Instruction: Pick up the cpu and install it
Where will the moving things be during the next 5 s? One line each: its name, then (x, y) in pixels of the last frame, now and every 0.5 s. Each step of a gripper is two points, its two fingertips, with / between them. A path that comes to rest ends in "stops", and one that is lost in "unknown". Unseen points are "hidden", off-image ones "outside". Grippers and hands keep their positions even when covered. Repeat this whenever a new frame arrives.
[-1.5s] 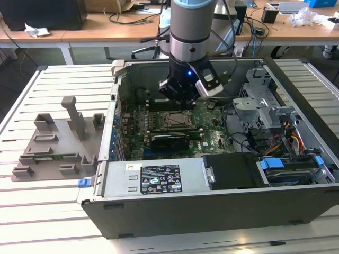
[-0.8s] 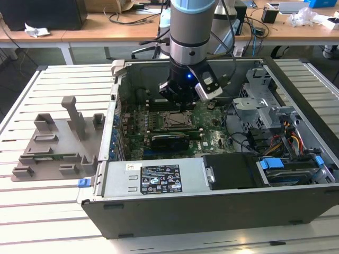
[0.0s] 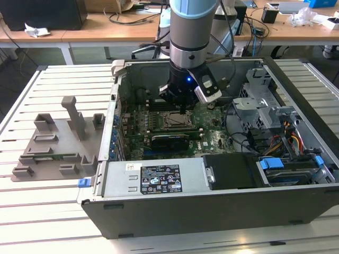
metal CPU socket lever: (185, 119) (185, 119) (185, 119) (185, 119) (184, 120) (183, 120) (182, 121) (181, 121) (179, 123) (176, 125) (175, 126)
gripper: (185, 113)/(185, 113) (185, 116)/(184, 116) (184, 117)/(184, 117) (186, 119)/(186, 119) (187, 120)/(187, 120) (188, 122)/(188, 122) (187, 124)/(187, 124) (182, 126)/(181, 126) (177, 127)/(177, 127) (170, 128)/(170, 128) (165, 129)/(165, 129)

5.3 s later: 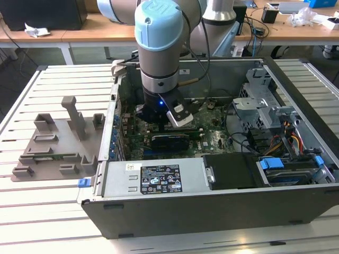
gripper: (164, 129)/(164, 129) (164, 128)/(163, 128) (163, 127)/(163, 127) (163, 127)/(163, 127) (163, 128)/(163, 128) (165, 124)/(164, 124) (175, 122)/(175, 122) (180, 119)/(180, 119) (180, 118)/(180, 118) (181, 111)/(180, 111) (181, 102)/(181, 102)

